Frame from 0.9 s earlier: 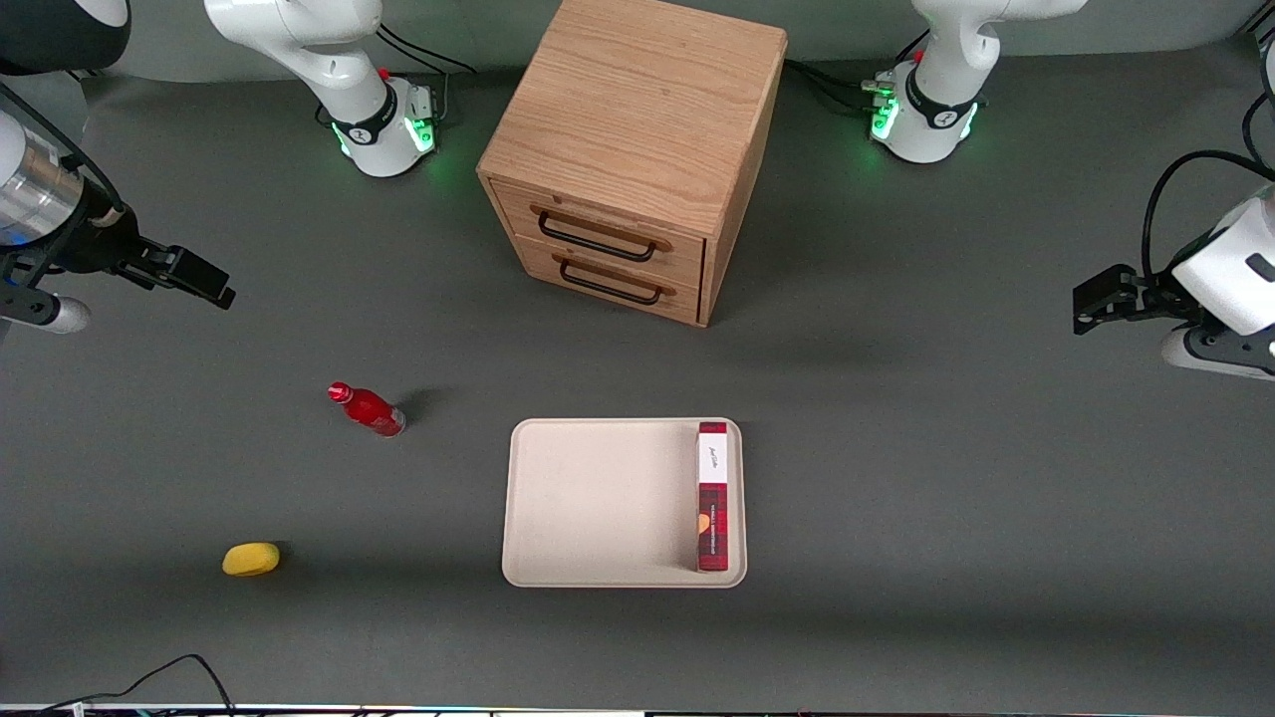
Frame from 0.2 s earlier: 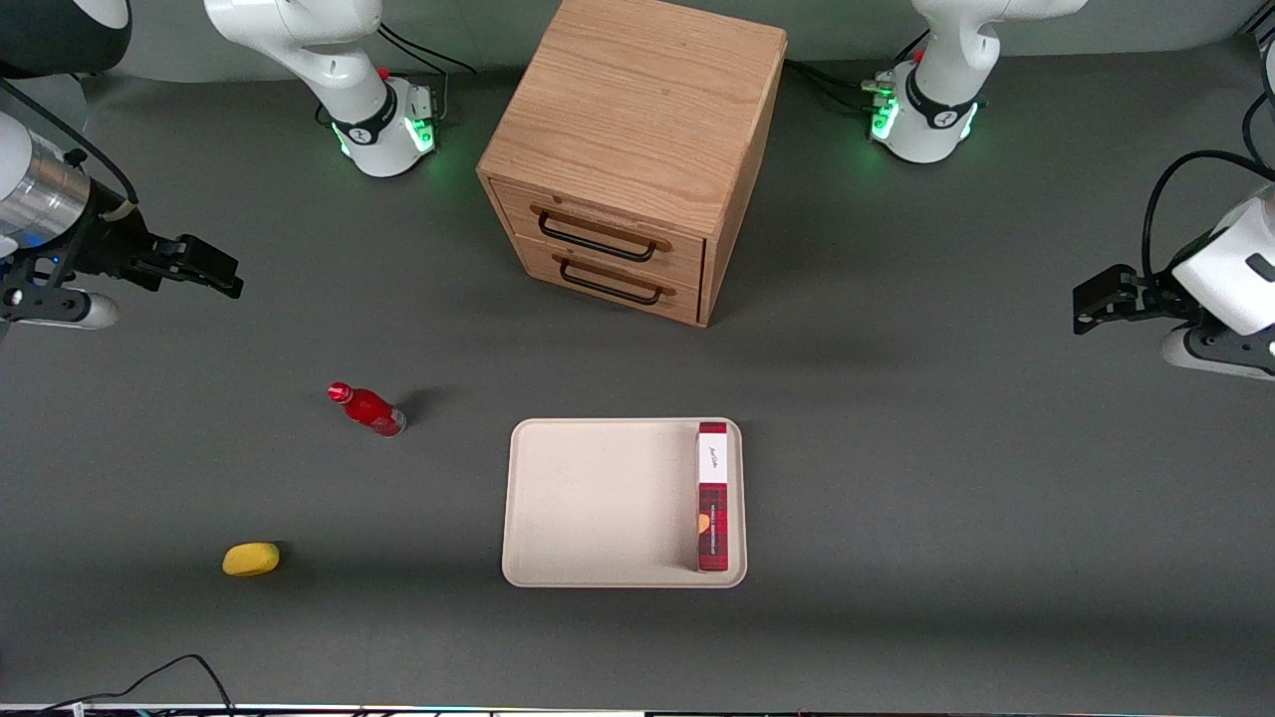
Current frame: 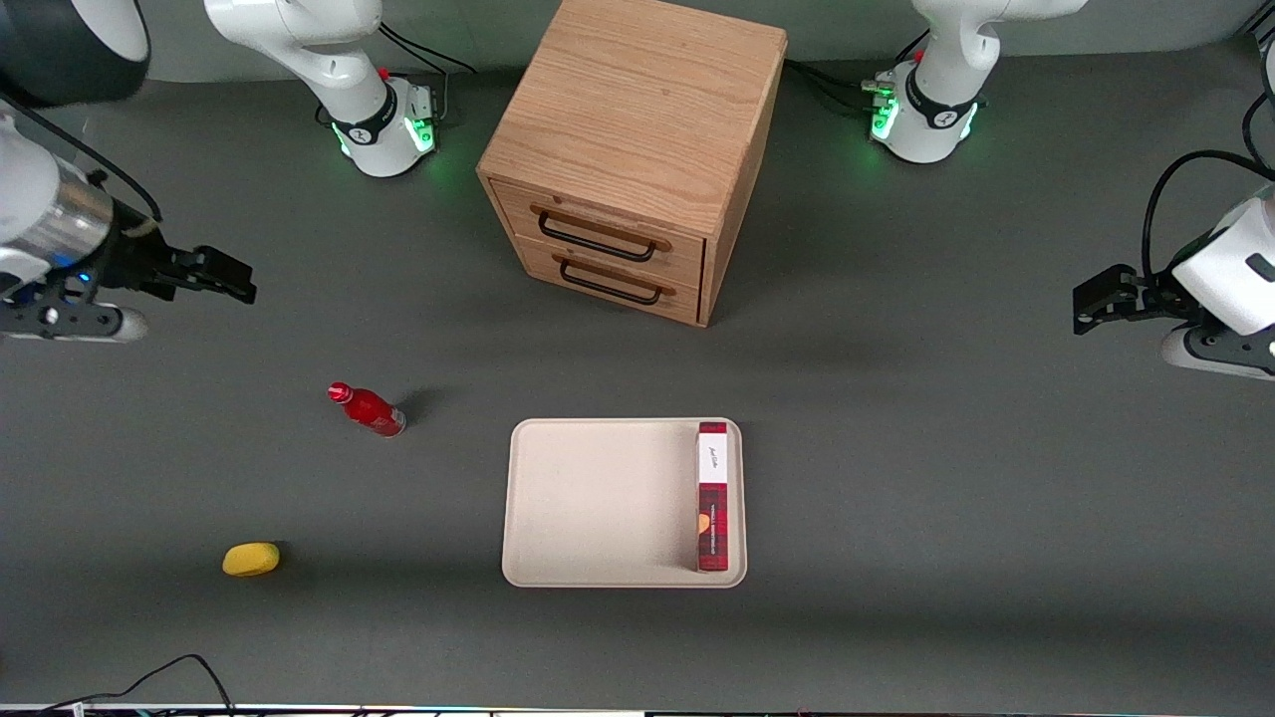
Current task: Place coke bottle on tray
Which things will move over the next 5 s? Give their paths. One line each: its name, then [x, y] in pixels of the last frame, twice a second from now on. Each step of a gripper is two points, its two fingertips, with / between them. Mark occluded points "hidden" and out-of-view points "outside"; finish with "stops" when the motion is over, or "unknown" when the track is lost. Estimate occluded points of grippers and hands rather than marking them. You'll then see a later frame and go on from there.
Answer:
red coke bottle: [369, 410] [369, 410] [366, 409] [322, 391] [329, 399] [413, 449] [485, 501] [534, 536] stops
gripper: [178, 295]/[252, 298] [293, 385]/[351, 386] [337, 403]/[369, 404] [324, 392]/[347, 392] [227, 351]/[257, 350] [403, 463]/[428, 472] [495, 518]/[514, 532] [494, 518]/[529, 542] [401, 429]/[466, 459] [155, 301]/[238, 310] [150, 285]/[221, 291]

